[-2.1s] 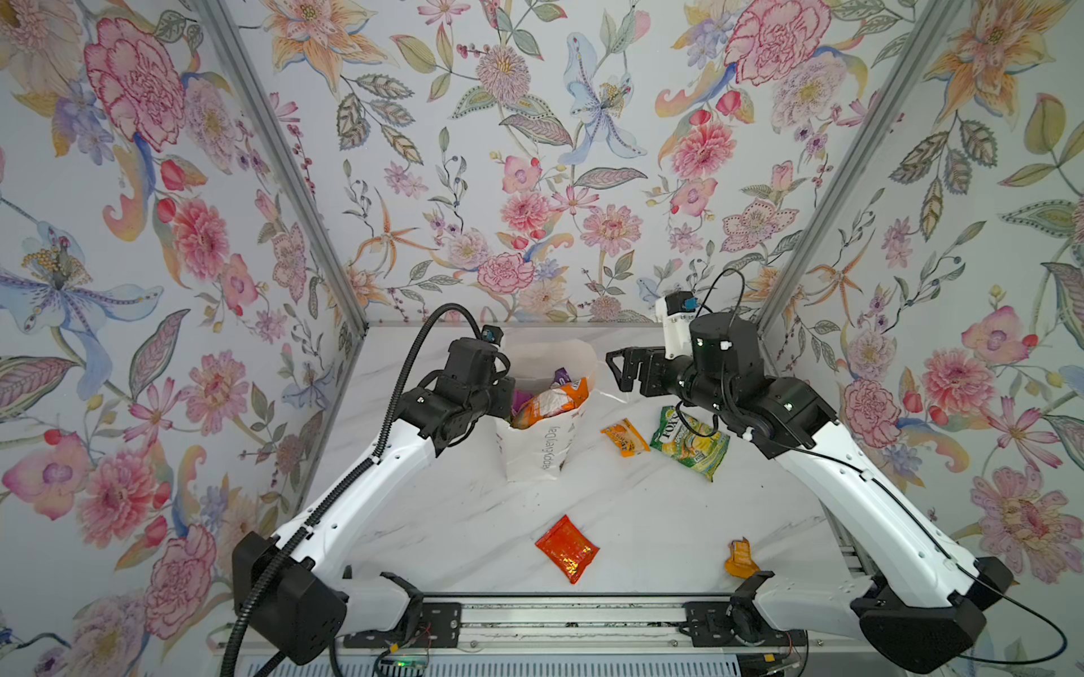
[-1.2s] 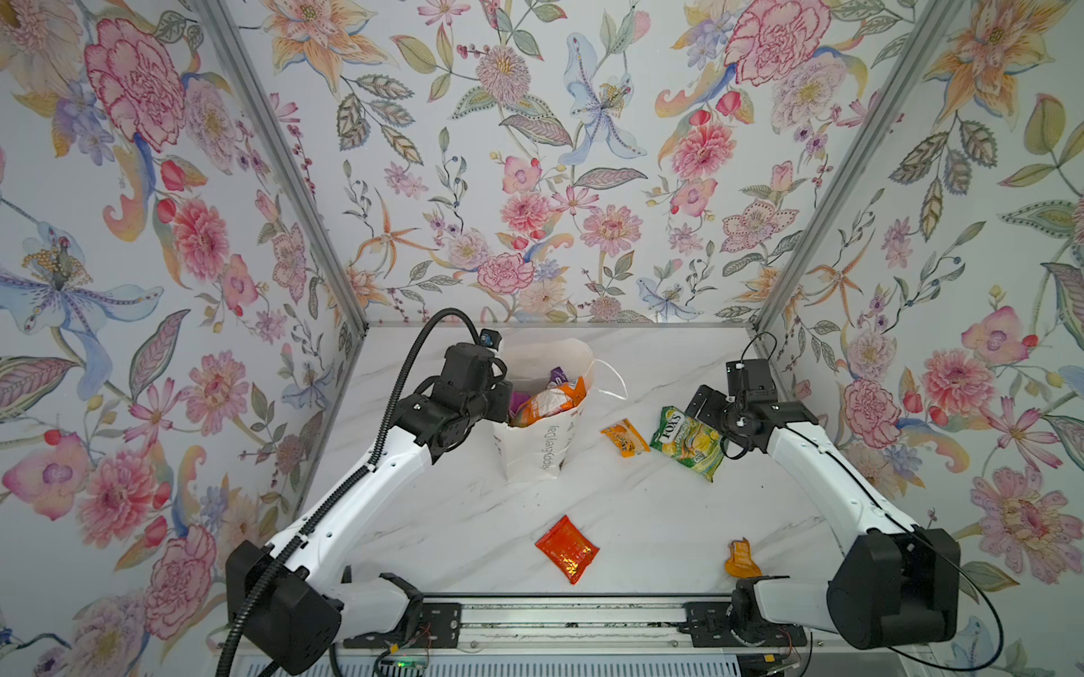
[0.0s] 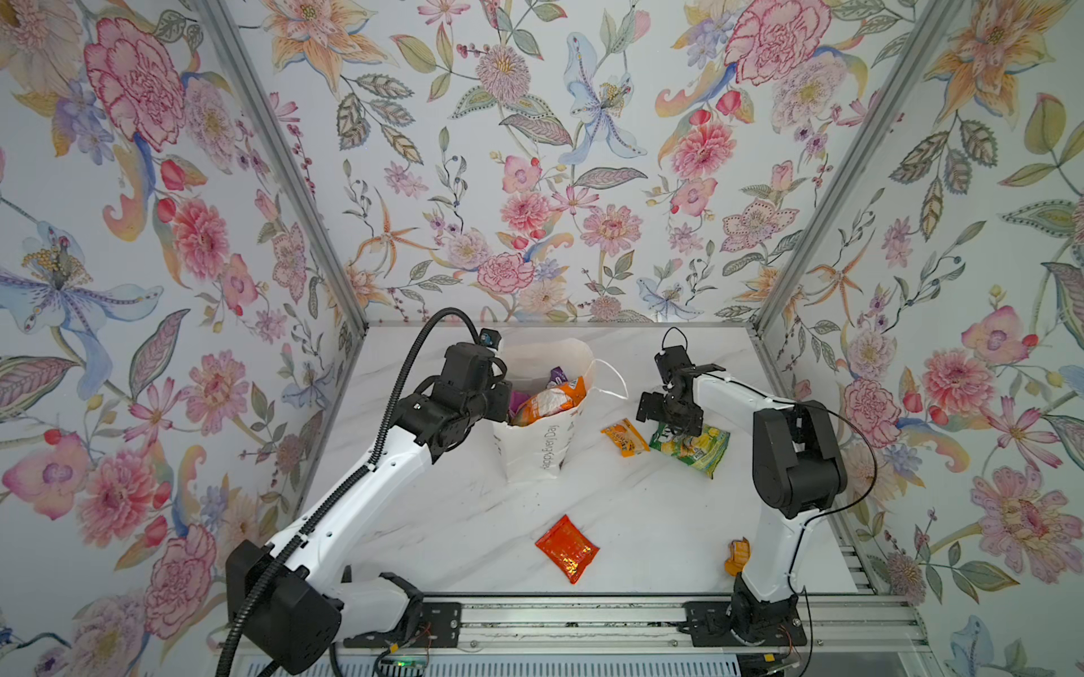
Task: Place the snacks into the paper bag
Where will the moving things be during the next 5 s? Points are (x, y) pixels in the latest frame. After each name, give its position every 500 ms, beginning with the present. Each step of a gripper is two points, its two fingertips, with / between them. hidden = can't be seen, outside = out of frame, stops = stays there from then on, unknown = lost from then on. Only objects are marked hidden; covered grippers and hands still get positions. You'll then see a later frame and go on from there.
green snack bag: (689, 445) (681, 469) (681, 471) (679, 471) (678, 471) (672, 465) (666, 458) (657, 441) (654, 422) (656, 385) (654, 345)
robot's right gripper: (642, 420)/(681, 431) (626, 459)/(667, 465) (640, 468)/(676, 470) (646, 482)/(678, 474) (659, 478)/(671, 474) (661, 470)/(663, 469) (662, 458)/(663, 458) (658, 447)/(659, 447) (654, 430)/(656, 431) (656, 400)/(657, 400) (660, 352)/(661, 352)

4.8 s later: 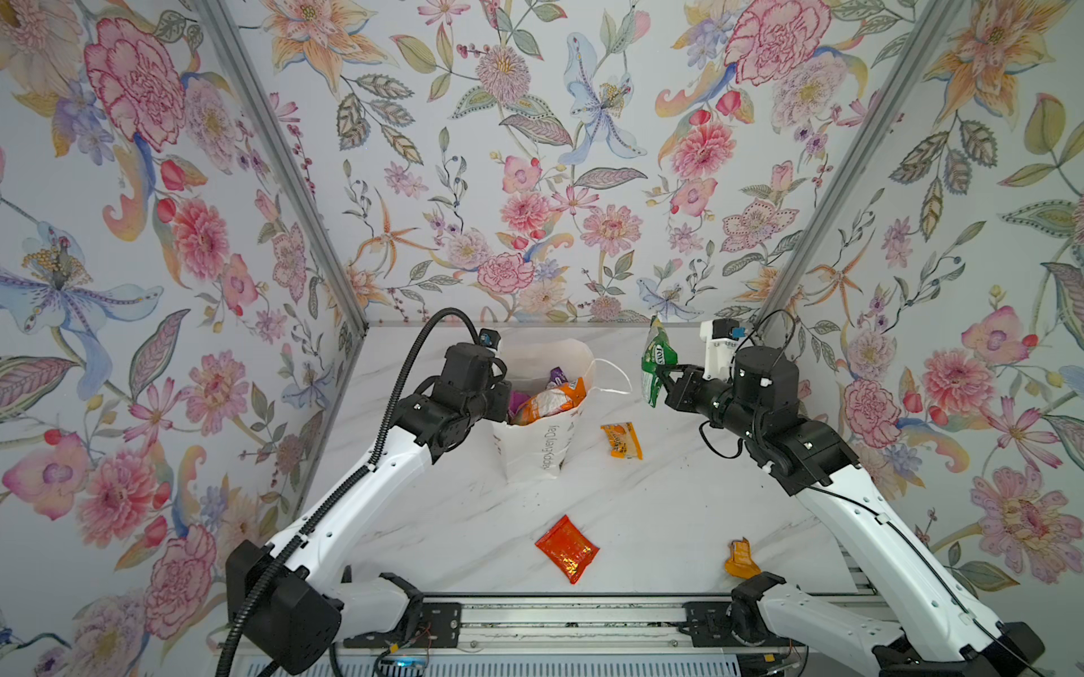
green snack bag: (657, 361) (642, 324) (590, 344) (553, 364) (544, 376) (537, 383) (528, 388) (532, 383) (535, 390) (542, 392) (549, 388)
robot's right gripper: (659, 369)/(660, 369) (641, 321)/(642, 321) (577, 335)/(579, 335) (556, 363)/(558, 363) (545, 375)/(546, 375) (539, 380)/(540, 380) (530, 383)/(532, 383) (536, 377)/(537, 378) (543, 370)/(555, 373) (563, 359)/(586, 360) (581, 362)/(613, 364)

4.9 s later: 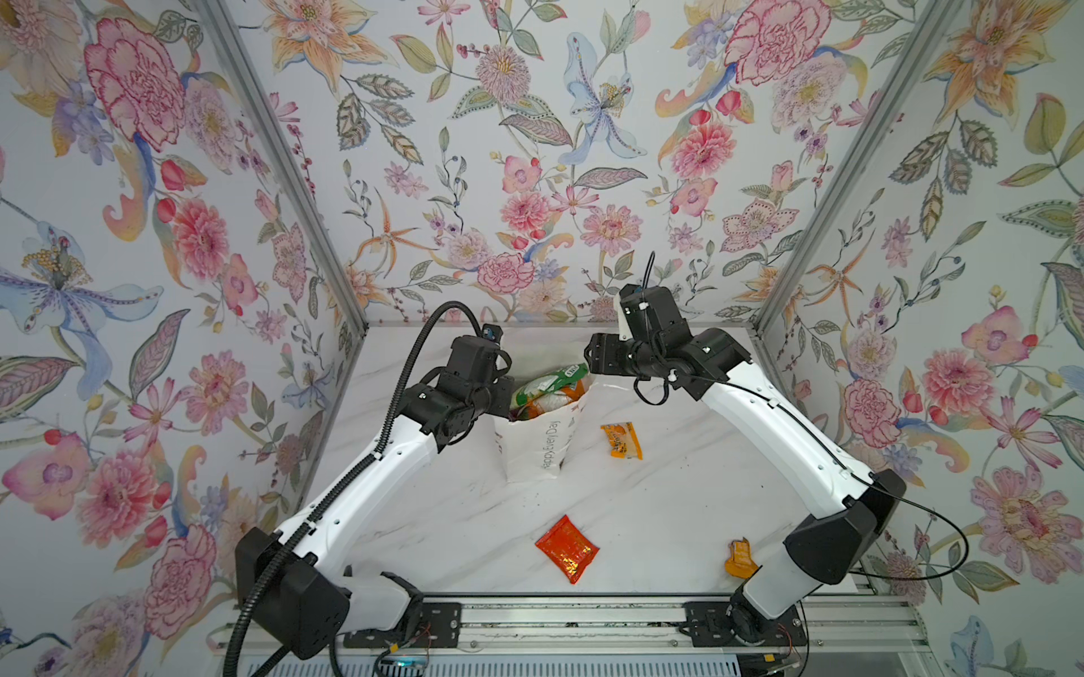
white paper bag: (542, 410) (543, 411) (555, 419) (557, 424) (561, 422) (559, 410) (549, 400) (547, 409) stops
robot's left gripper: (500, 385)/(500, 385) (501, 382)/(501, 382) (510, 379)/(511, 379) (497, 366)/(522, 366) (505, 386)/(518, 387) (533, 373)/(533, 373) (528, 384)/(528, 384) (506, 381)/(506, 381) stops
robot's right gripper: (585, 353)/(617, 355) (587, 377)/(590, 377) (586, 387)/(587, 386) (593, 391)/(595, 391) (595, 392)/(596, 392) (597, 369)/(598, 369) (569, 383)/(569, 383) (561, 372)/(583, 372) (621, 351)/(664, 358) (658, 416)/(704, 426) (664, 476)/(711, 490)

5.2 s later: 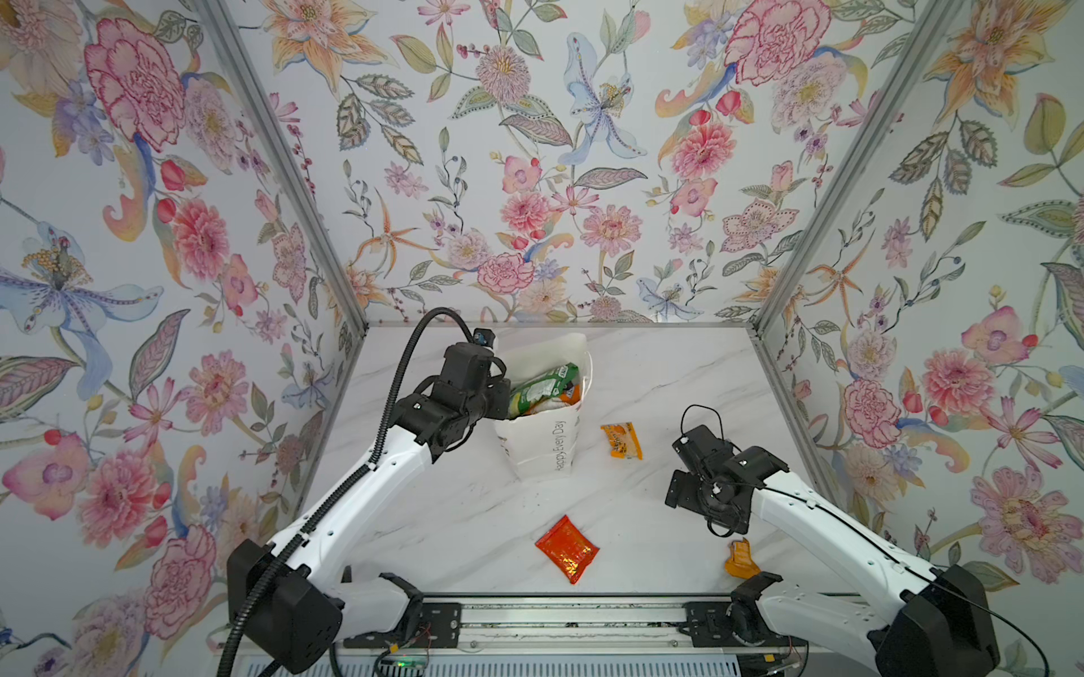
small crumpled orange packet: (740, 559) (740, 559) (739, 554) (733, 534) (731, 531) (724, 527) (692, 515) (686, 513) (686, 514) (676, 479) (660, 419)
robot's right gripper: (676, 499)/(724, 518) (706, 516)/(751, 546) (701, 528)/(741, 564) (661, 511)/(703, 539) (702, 494)/(746, 522) (704, 507)/(745, 537) (666, 495)/(708, 518) (671, 500)/(707, 517) (672, 510)/(698, 521) (673, 509)/(691, 517) (664, 473)/(681, 481)

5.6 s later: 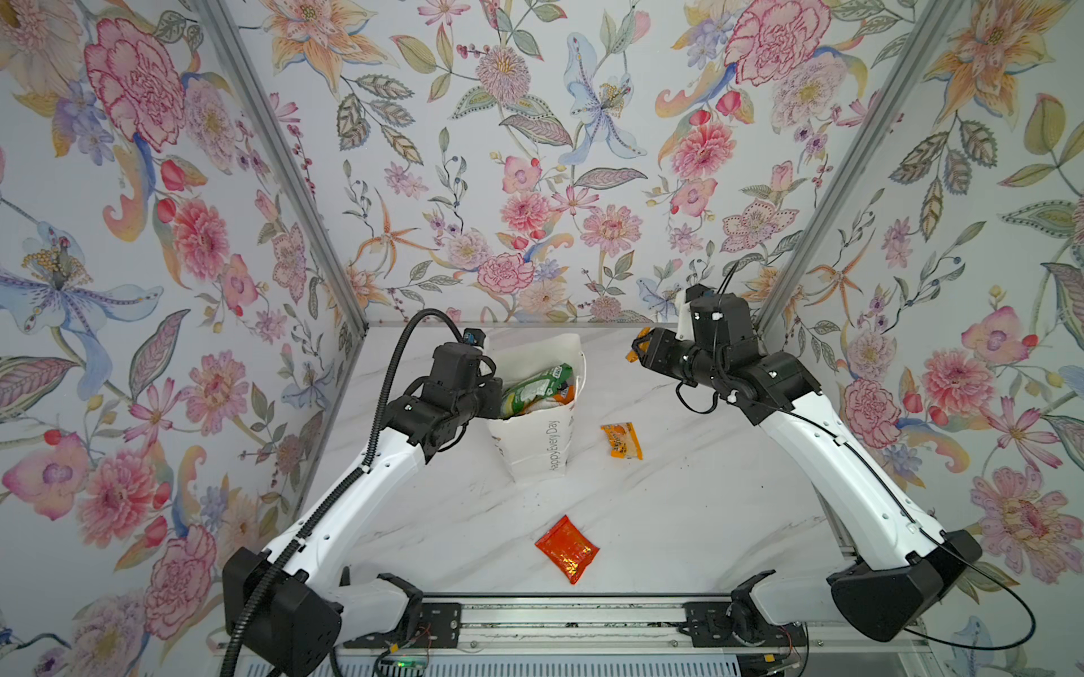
small crumpled orange packet: (640, 347) (564, 338) (525, 363) hidden hidden hidden hidden hidden hidden hidden hidden
robot's right gripper: (634, 344)/(651, 350) (543, 337)/(562, 335) (520, 365)/(539, 360) (513, 378)/(534, 371) (508, 378)/(537, 368) (542, 354)/(575, 344) (621, 400)/(656, 395) (612, 485)/(642, 481) (570, 529)/(592, 523) (570, 536)/(581, 532) (574, 535)/(575, 535)

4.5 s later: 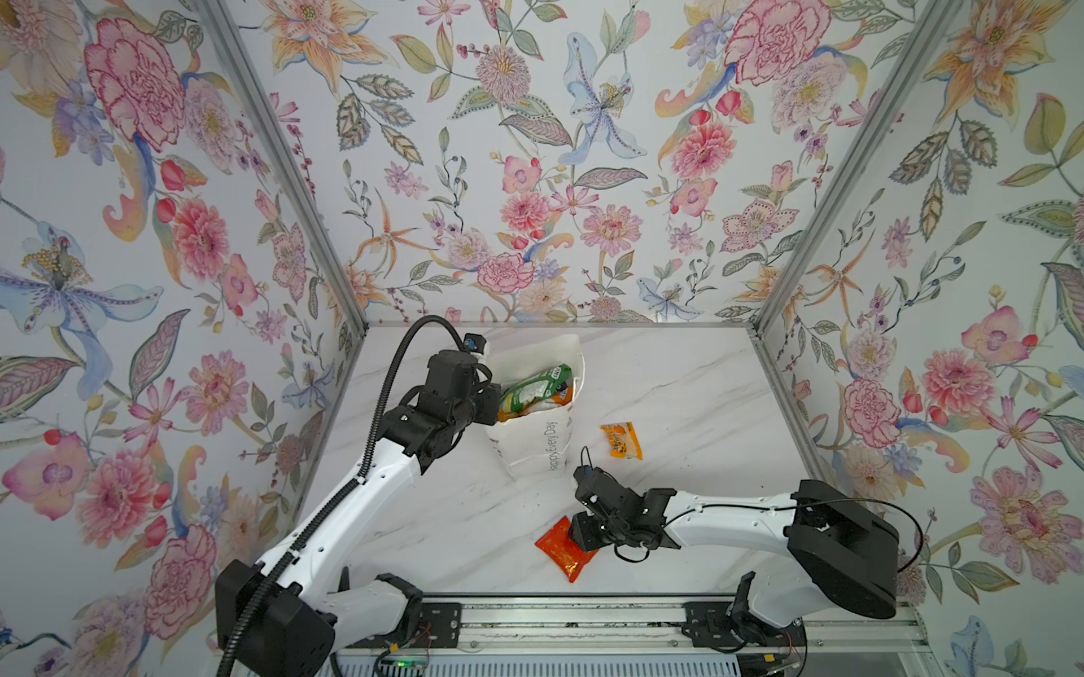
red snack packet: (567, 548) (571, 542) (581, 527) (604, 504) (627, 483) (612, 434) (579, 389) (547, 344) (529, 352) (522, 367) (513, 394)
robot's right gripper: (570, 536)/(581, 532) (574, 535)/(575, 535) (585, 511)/(586, 510) (607, 490)/(608, 490) (633, 471)/(634, 471) (644, 395)/(645, 395) (636, 327)/(637, 327) (561, 315)/(562, 314) (534, 337)/(535, 337) (525, 350)/(527, 350) (518, 355)/(531, 352)

